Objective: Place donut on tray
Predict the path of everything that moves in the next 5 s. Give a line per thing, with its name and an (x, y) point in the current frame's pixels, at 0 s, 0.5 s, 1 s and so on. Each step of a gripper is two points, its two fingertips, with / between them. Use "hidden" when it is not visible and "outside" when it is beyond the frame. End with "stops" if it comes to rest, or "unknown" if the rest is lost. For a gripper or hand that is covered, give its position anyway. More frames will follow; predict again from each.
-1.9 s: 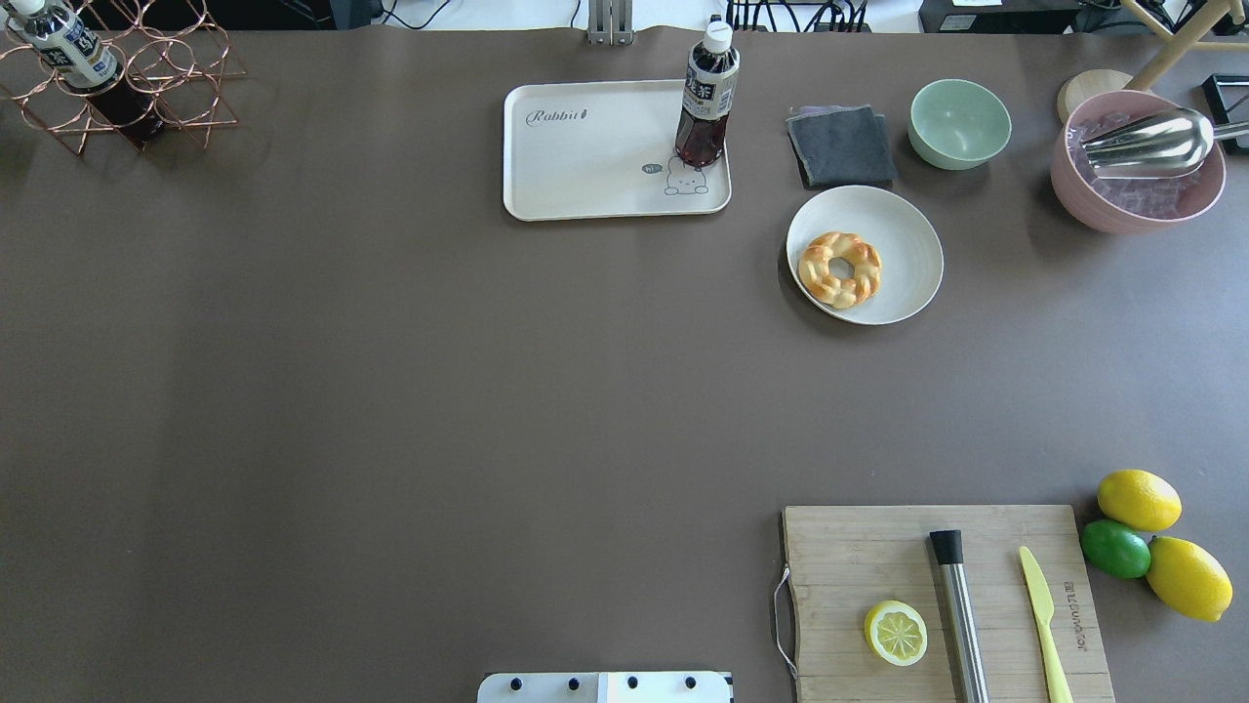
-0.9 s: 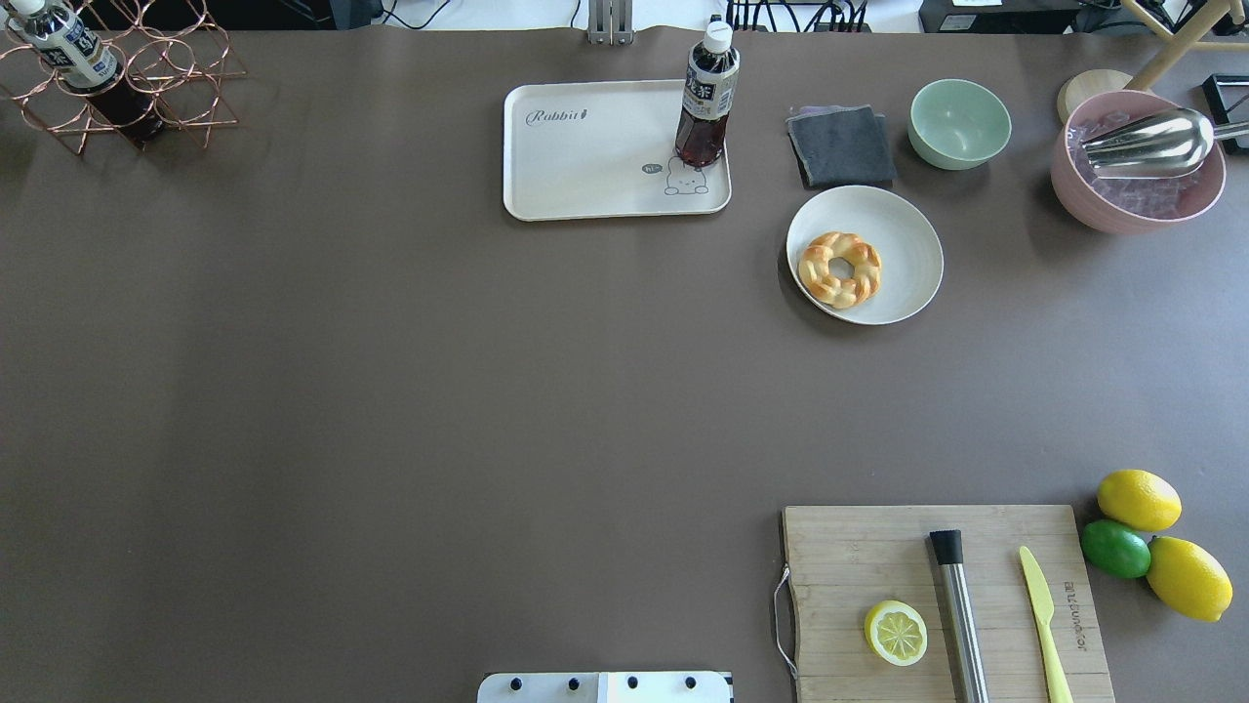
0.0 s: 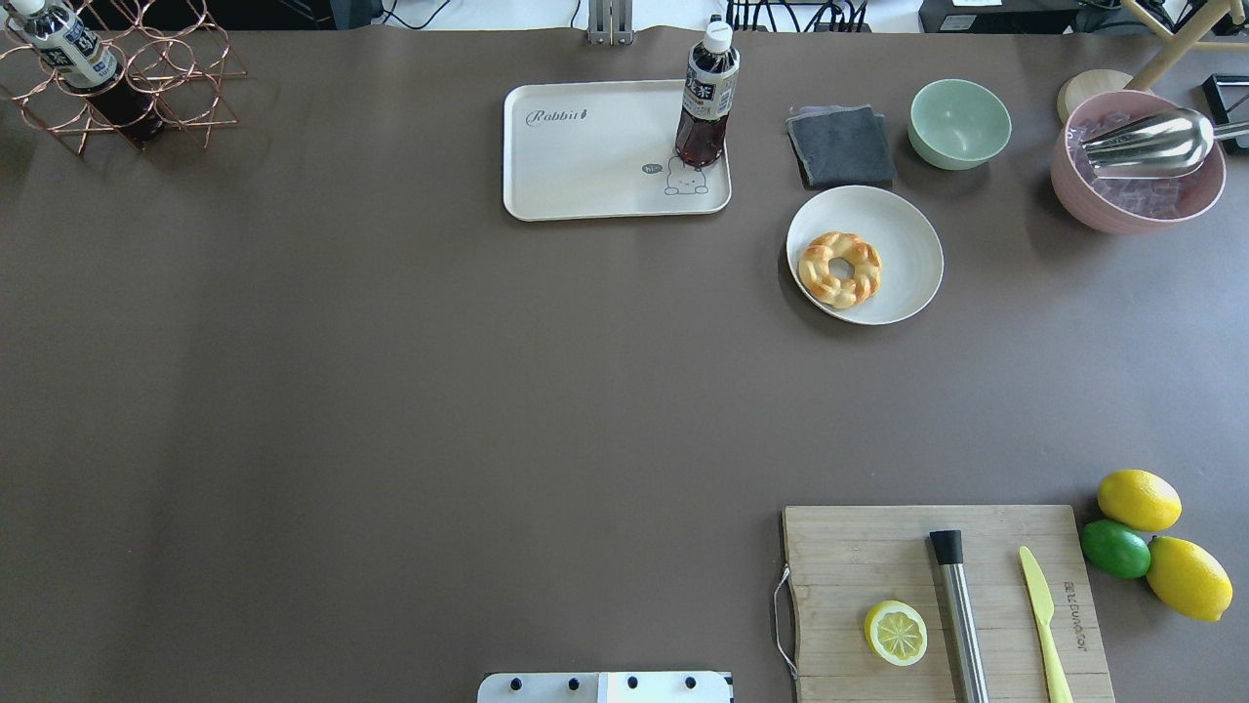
white round plate: (865, 254) (865, 254) (865, 254) (865, 254) (865, 254) (865, 254) (865, 254) (856, 254) (840, 248) (784, 227) (645, 200)
golden braided donut: (841, 269) (841, 269) (841, 269) (841, 269) (841, 269) (841, 269) (841, 269) (832, 269) (816, 265) (762, 245) (628, 220)
robot's left gripper: outside outside outside outside outside outside/(19, 171) outside/(42, 177) outside/(44, 181) outside/(42, 184) outside/(45, 180) (15, 157)/(67, 145)
robot's right gripper: outside outside outside (1099, 285)/(1164, 268) (939, 285)/(1004, 277) (883, 256)/(945, 257) (905, 265)/(961, 269) (909, 261)/(938, 265) (919, 254)/(920, 255) (876, 233)/(878, 234) (725, 213)/(727, 213)

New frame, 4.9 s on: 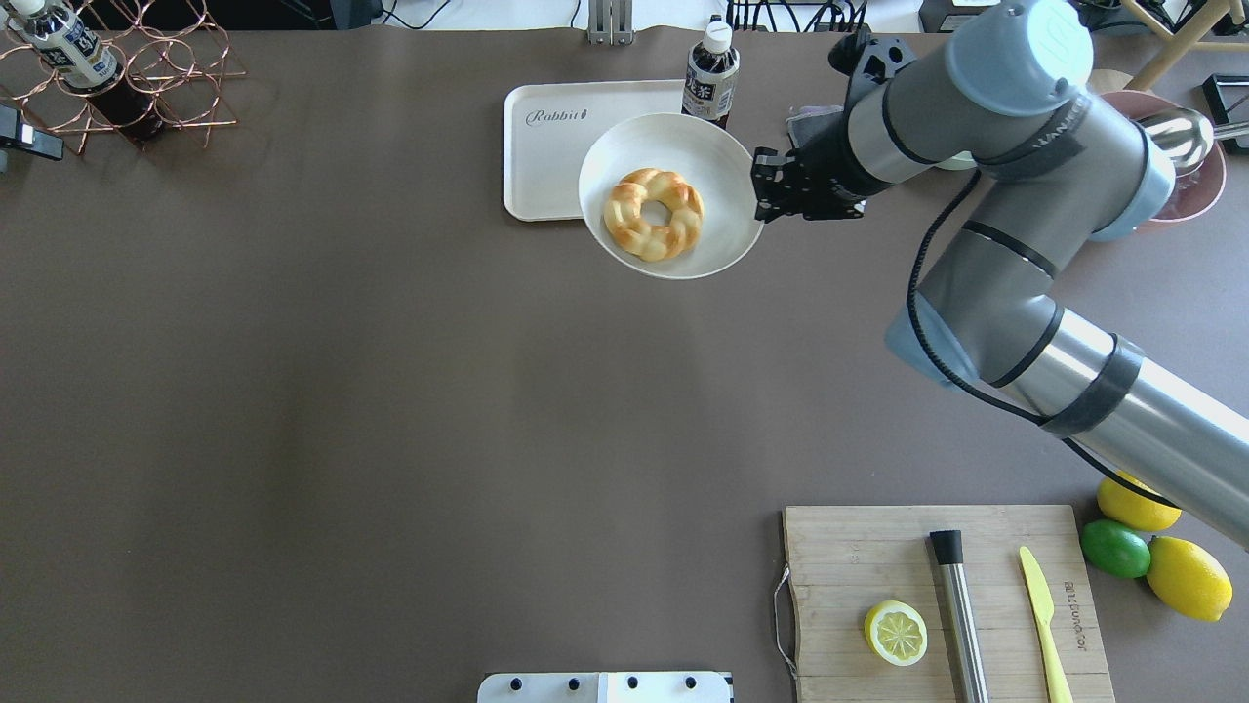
white round plate: (671, 195) (475, 232) (376, 262) (337, 265) (321, 251) (320, 244) (320, 243) (319, 242) (335, 225) (365, 194) (396, 162)
golden braided donut: (654, 215) (461, 250) (363, 279) (326, 277) (311, 262) (310, 255) (310, 254) (309, 253) (324, 238) (354, 213) (384, 187)
robot's left gripper: (10, 157)/(62, 147) (58, 177)/(107, 162) (127, 193)/(178, 174) (168, 208)/(222, 190) (202, 229)/(251, 214) (231, 253)/(264, 244) (235, 255)/(249, 252) (238, 256)/(247, 254) (242, 255)/(245, 255) (255, 244)/(257, 244) (311, 189)/(314, 188)
robot's right gripper: (753, 212)/(754, 213) (558, 250)/(560, 250) (461, 292)/(463, 293) (427, 288)/(430, 289) (415, 267)/(417, 268) (415, 264)/(417, 265) (416, 264)/(418, 265) (413, 262)/(416, 263) (413, 256)/(419, 259) (374, 238)/(440, 266) (429, 257)/(522, 287)

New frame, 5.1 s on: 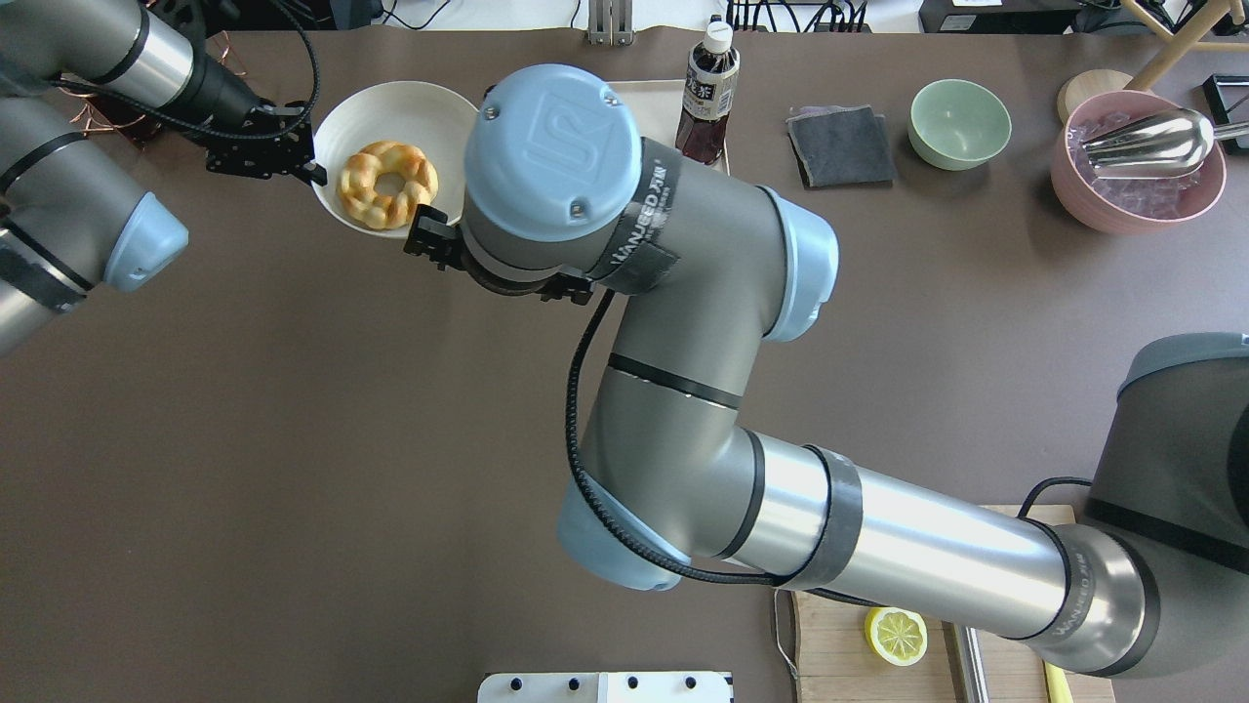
white round plate: (400, 158) (457, 107) (516, 102) (573, 120) (589, 133) stops
golden braided donut: (388, 184) (446, 131) (508, 125) (569, 143) (589, 156) stops
robot's left gripper: (320, 179)/(323, 178) (376, 114)/(378, 113) (446, 116)/(449, 115) (507, 141)/(510, 140) (517, 142)/(535, 134) (432, 166)/(492, 142) (219, 171)/(285, 157) outside/(16, 175) outside outside outside
robot's right gripper: (446, 259)/(539, 288) (649, 218)/(732, 227) (893, 197)/(969, 183) (1109, 204)/(1177, 179) outside outside outside outside outside stops

